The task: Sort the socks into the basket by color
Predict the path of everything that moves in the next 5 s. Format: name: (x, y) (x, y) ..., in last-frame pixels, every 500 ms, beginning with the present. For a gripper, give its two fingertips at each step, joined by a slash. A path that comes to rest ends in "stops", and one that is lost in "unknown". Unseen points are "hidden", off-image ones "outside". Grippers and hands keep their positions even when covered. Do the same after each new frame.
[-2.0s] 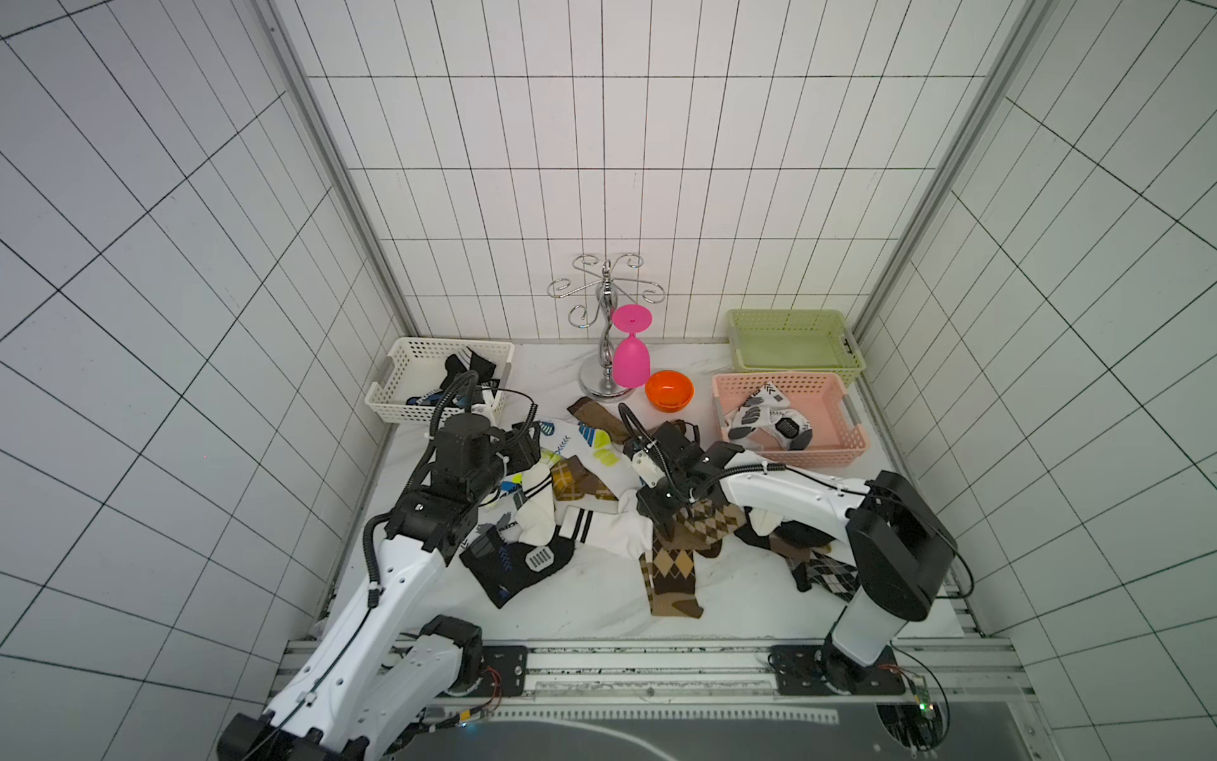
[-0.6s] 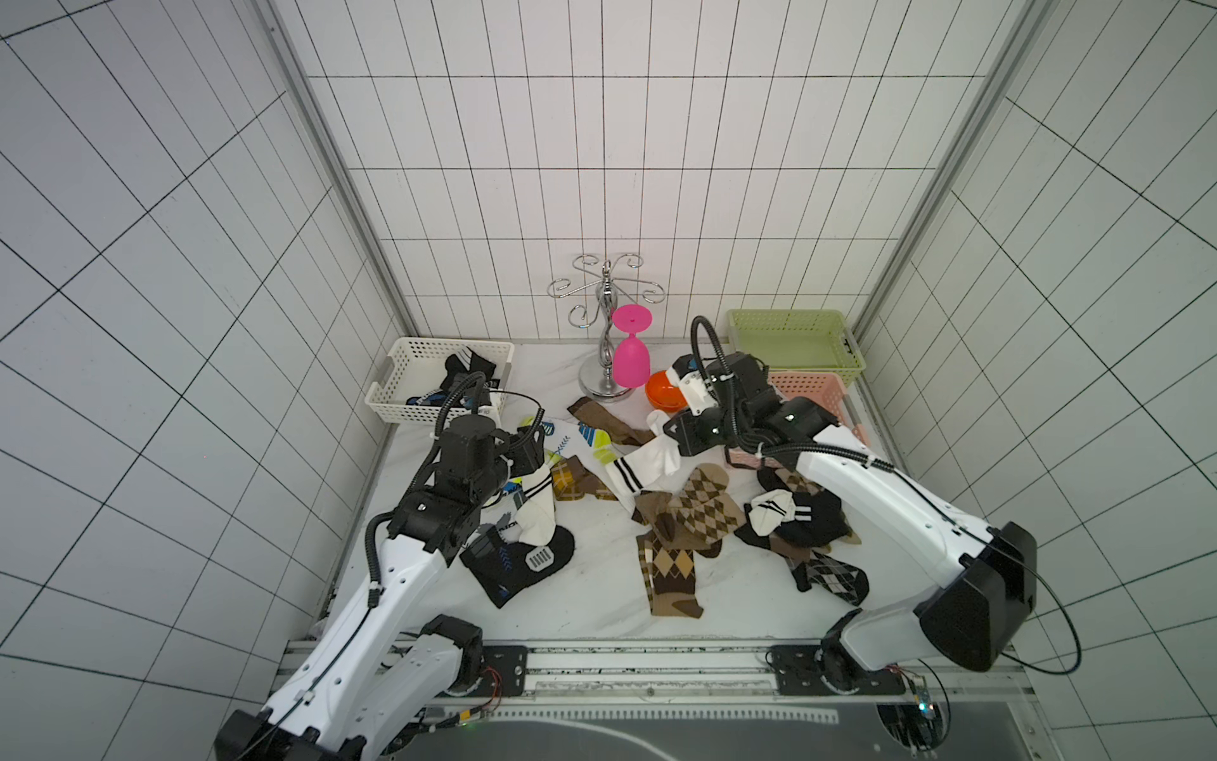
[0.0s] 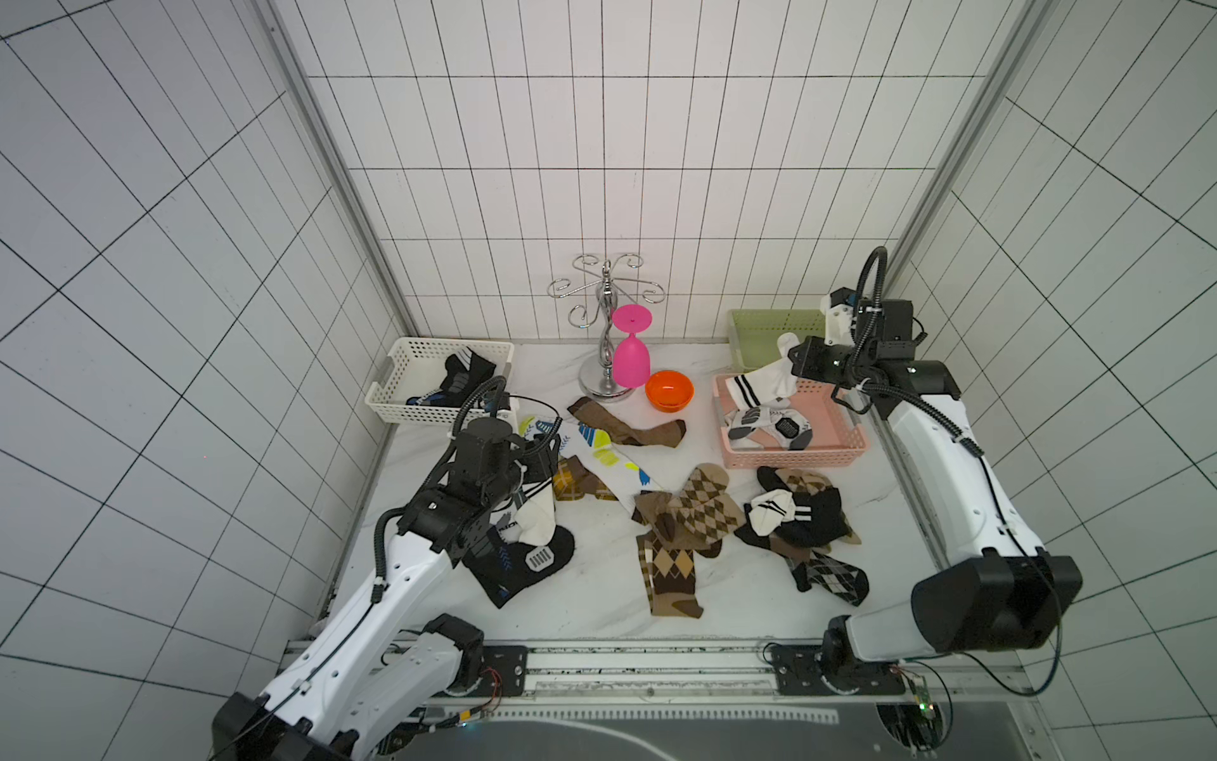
white sock with black stripes: (764, 380) (775, 395) (779, 403) (778, 405) (778, 405) (778, 405) (778, 405) (778, 405) hidden hidden hidden
black sock with grey patch: (515, 561) (515, 561) (515, 561) (515, 561) (515, 561) (518, 561) (522, 560) (534, 558) (539, 510) (539, 446) (518, 383)
left gripper: (546, 441)/(559, 447) (548, 441)/(563, 447) (550, 444)/(566, 450) (555, 456)/(570, 464) (565, 490)/(579, 504) (565, 542)/(581, 558) (568, 558)/(579, 567) (574, 550)/(584, 556) (566, 492)/(575, 498) (551, 420)/(561, 425) (521, 347)/(530, 353)
right gripper: (789, 354)/(791, 361) (797, 381)/(799, 389) (797, 395)/(798, 406) (785, 388)/(783, 405) (756, 370)/(753, 390) (737, 374)/(737, 395) (734, 375)/(734, 396) (731, 378)/(731, 399) (727, 380)/(728, 401) stops

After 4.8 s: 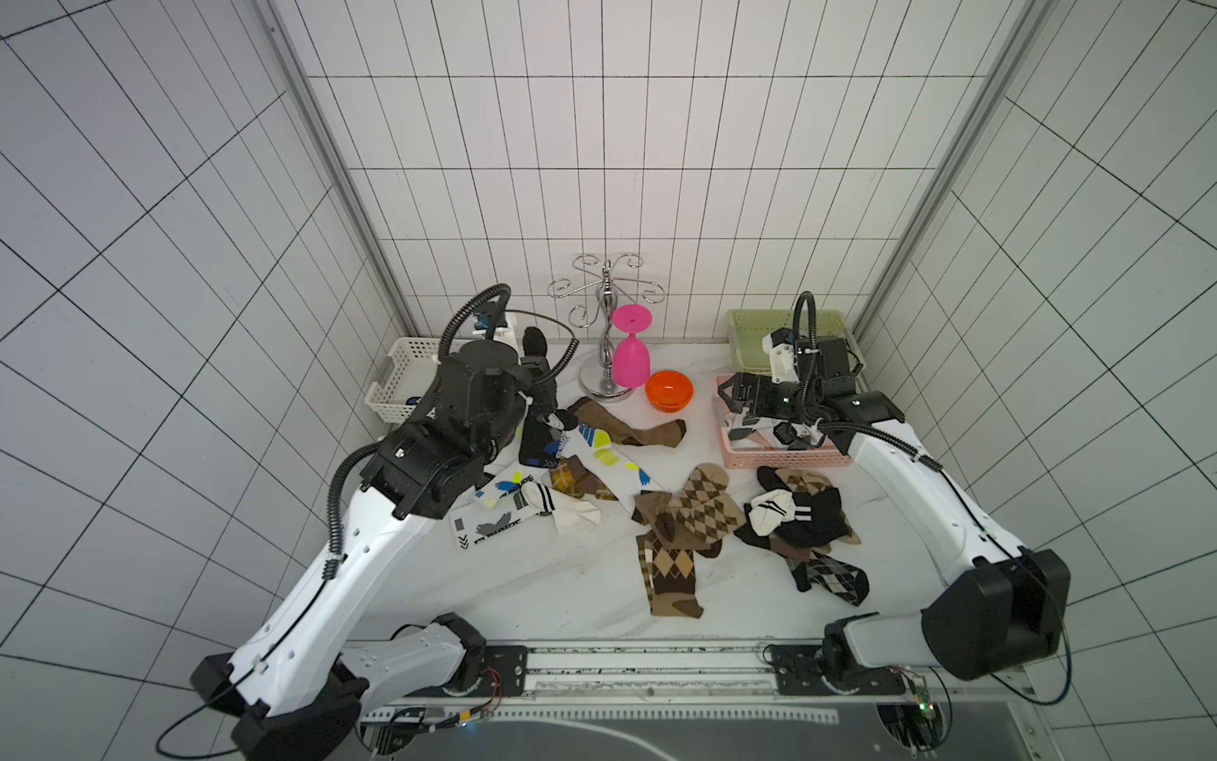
black sock with grey patch: (540, 403) (475, 342) (456, 342) (447, 369) (453, 373) (456, 373) hidden hidden hidden (458, 371) (458, 371)
left gripper: (542, 371)/(551, 377) (479, 301)/(489, 306) (454, 295)/(462, 299) (441, 333)/(451, 337) (451, 363)/(460, 365) (447, 363)/(475, 363) (471, 351)/(495, 357) (494, 338)/(515, 351) (502, 351)/(522, 363) (499, 382)/(520, 389) (498, 398)/(519, 405)
right gripper: (721, 384)/(724, 405) (721, 386)/(724, 407) (715, 396)/(719, 415) (709, 400)/(713, 419) (705, 400)/(709, 419) (705, 400)/(709, 419) (697, 401)/(701, 420) (688, 403)/(692, 422) (648, 442)/(657, 461) (587, 506)/(604, 526) (567, 528)/(585, 545)

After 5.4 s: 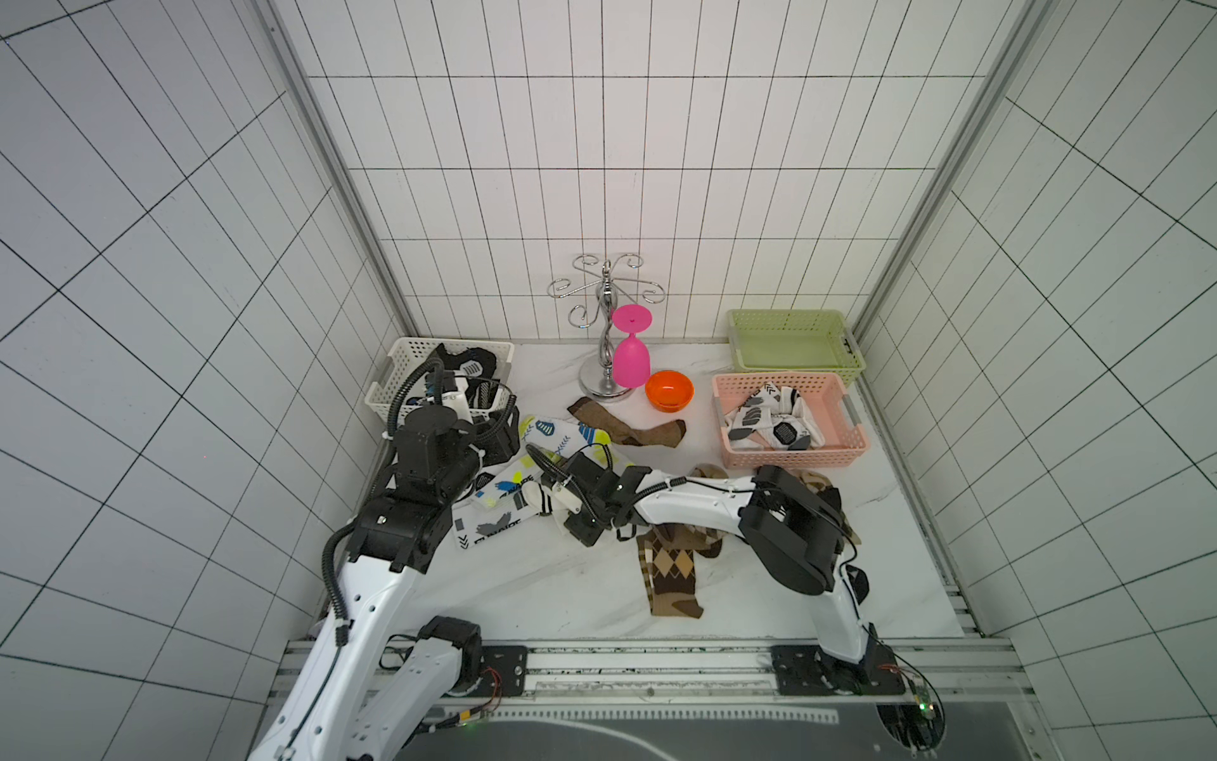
cream sock with black stripes: (553, 502) (580, 473) (647, 399) (734, 356) (756, 387) (749, 414) stops
left gripper: (498, 409)/(519, 417) (503, 414)/(524, 422) (516, 423)/(535, 429) (532, 427)/(551, 434) (541, 433)/(560, 440) (546, 440)/(564, 448) (574, 457)/(589, 472) (606, 473)/(615, 496) (611, 478)/(618, 504) stops
right gripper: (571, 527)/(584, 540) (599, 492)/(608, 501) (667, 406)/(672, 414) (745, 359)/(748, 366) (761, 385)/(763, 393) (752, 401)/(752, 416) (747, 390)/(745, 409) (707, 409)/(710, 428) (693, 446)/(700, 464) (686, 486)/(699, 501) (688, 512)/(696, 519)

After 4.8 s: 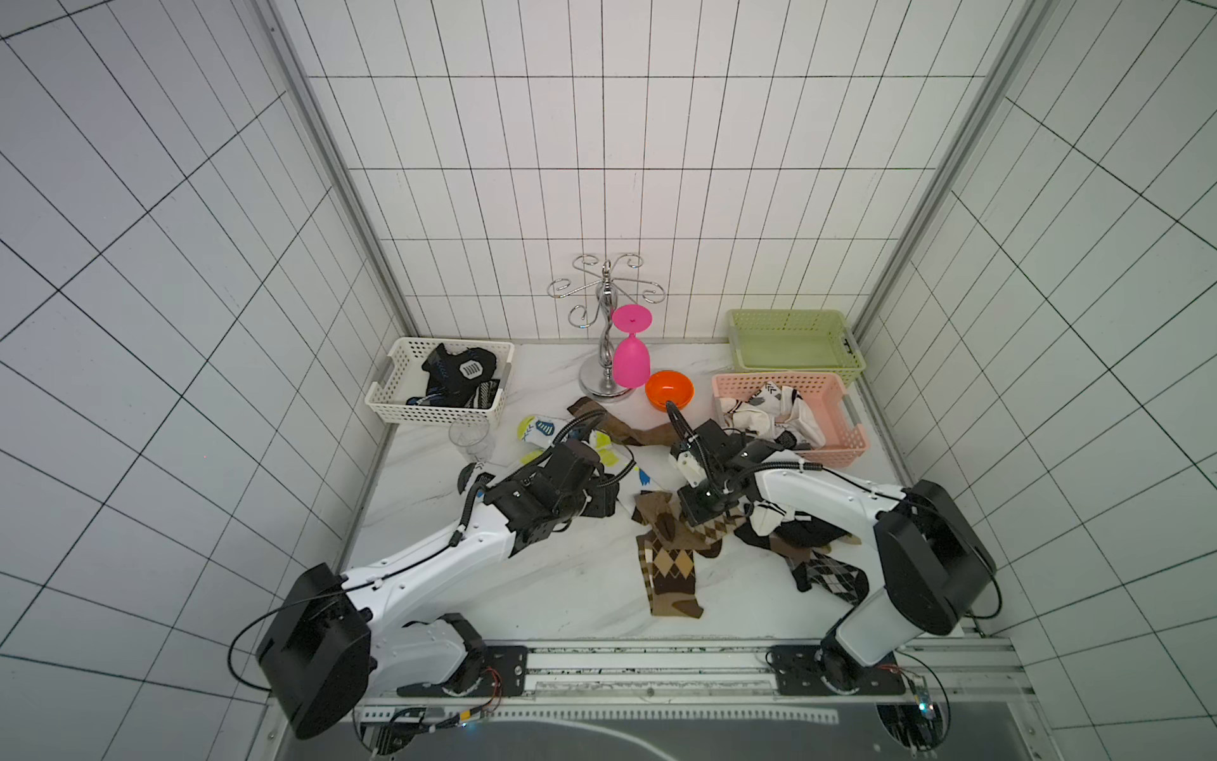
tan argyle sock: (705, 508) (708, 477) (711, 426) (721, 385) (741, 358) (757, 341) (757, 352) stops
left gripper: (608, 483)/(614, 510) (609, 482)/(614, 509) (610, 480)/(614, 507) (611, 479)/(615, 505) (612, 477)/(615, 504) (614, 474)/(617, 501) (623, 467)/(624, 494) stops
right gripper: (683, 510)/(698, 523) (698, 477)/(705, 485) (715, 419)/(719, 427) (730, 375)/(734, 383) (745, 350)/(748, 359) (755, 335)/(757, 344) (750, 344)/(752, 357) (746, 339)/(746, 358) (739, 336)/(740, 355) (748, 330)/(749, 348) (756, 341)/(756, 356)

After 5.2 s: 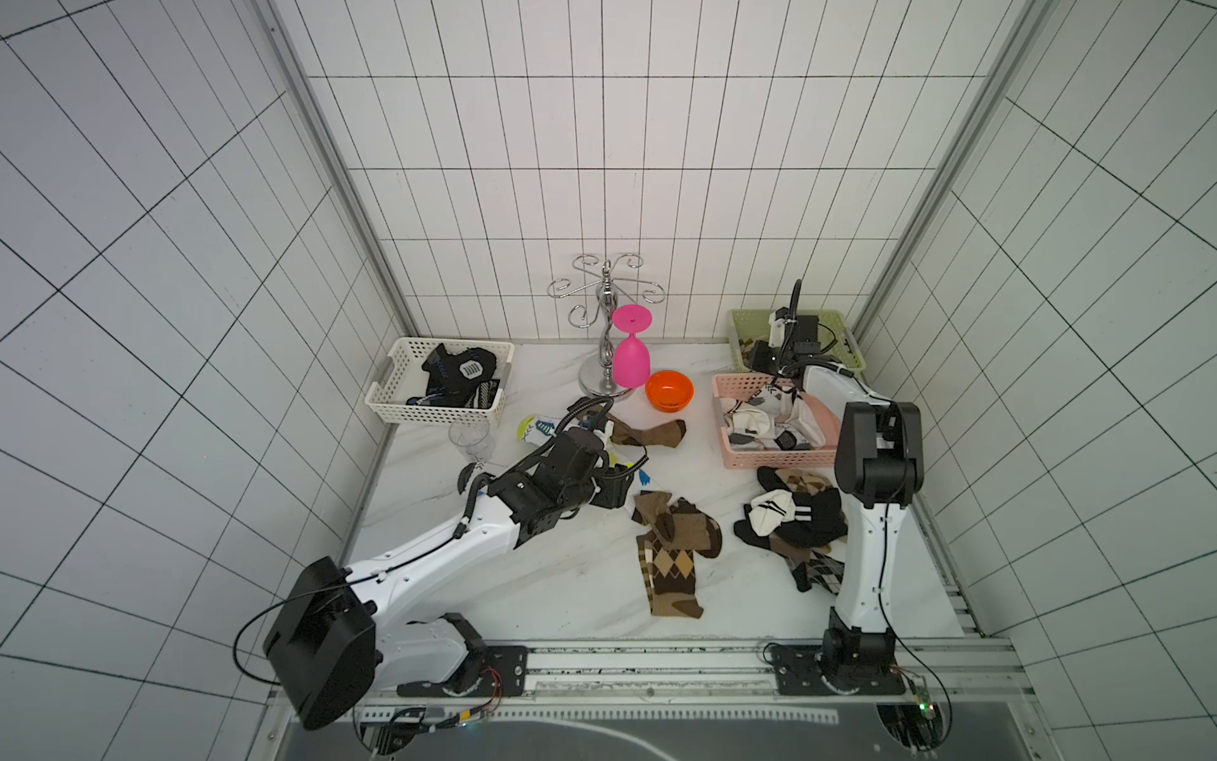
brown and tan sock: (677, 521) (677, 521) (677, 521) (678, 521) (681, 517) (681, 489) (677, 450) (678, 444) (679, 438) (714, 400) (747, 341)
left gripper: (626, 472)/(622, 500) (631, 476)/(626, 504) (661, 498)/(653, 528) (673, 518)/(664, 540) (671, 520)/(666, 527) (671, 481)/(667, 489) (670, 440)/(668, 450) (676, 434)/(674, 445) (681, 428)/(679, 439) (671, 446)/(661, 468) (667, 470)/(650, 502)
right gripper: (755, 350)/(755, 363) (747, 335)/(747, 352) (708, 348)/(716, 369) (713, 370)/(725, 396) (721, 382)/(735, 409) (719, 393)/(735, 420) (702, 407)/(721, 434) (692, 409)/(704, 426) (683, 411)/(687, 419) (722, 371)/(725, 379) (761, 318)/(763, 325)

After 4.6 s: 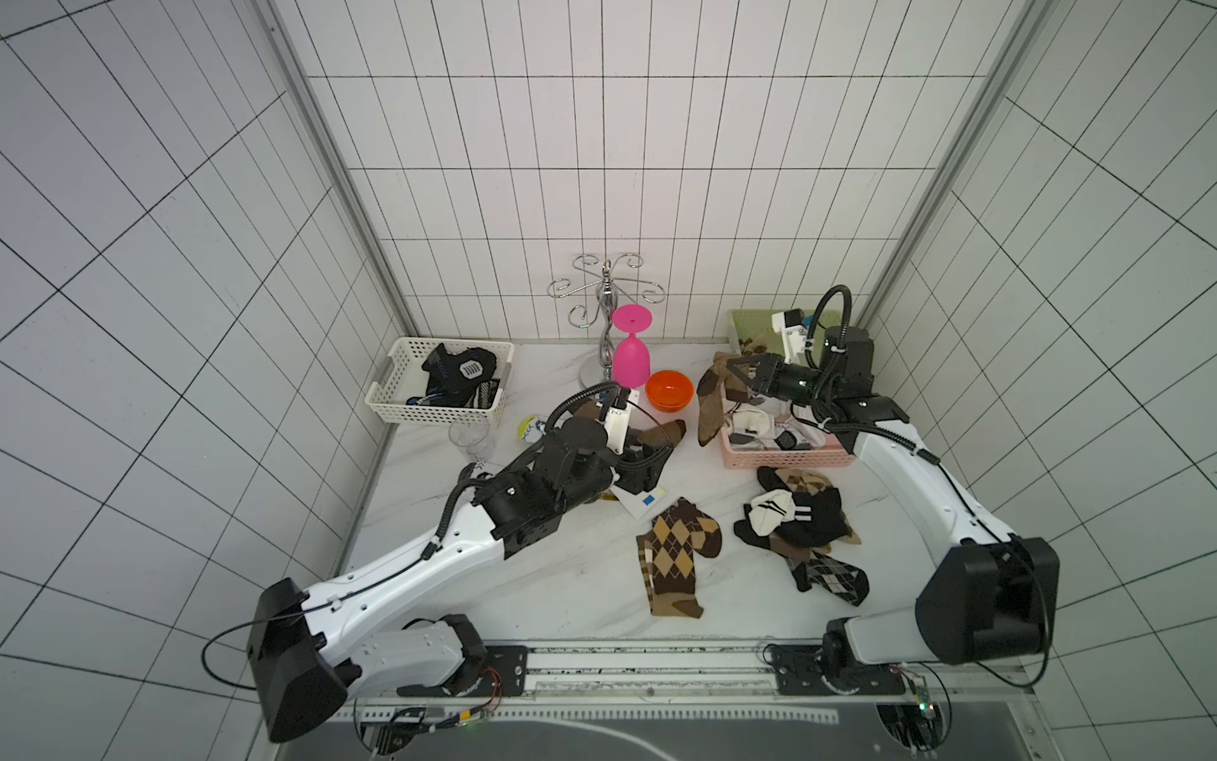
brown and tan sock: (721, 392) (751, 338) (768, 323) (774, 344) stops
dark brown and yellow argyle sock: (681, 546) (681, 546) (681, 546) (681, 546) (681, 546) (681, 546) (681, 546) (681, 546) (679, 529) (677, 508) (669, 483)
left gripper: (669, 449)/(658, 474) (667, 470)/(650, 503) (667, 470)/(648, 504) (664, 464)/(648, 497) (667, 464)/(652, 495) (671, 478)/(655, 507) (690, 514)/(672, 543) (692, 529)/(683, 544) (693, 512)/(686, 522) (694, 488)/(688, 498) (684, 460)/(679, 470)
right gripper: (730, 363)/(732, 371) (764, 316)/(766, 323) (782, 306)/(784, 314) (782, 333)/(782, 342) (774, 318)/(766, 341) (755, 293)/(752, 318) (733, 325)/(740, 353) (728, 343)/(742, 373) (730, 349)/(745, 380) (732, 353)/(747, 384) (726, 372)/(729, 401)

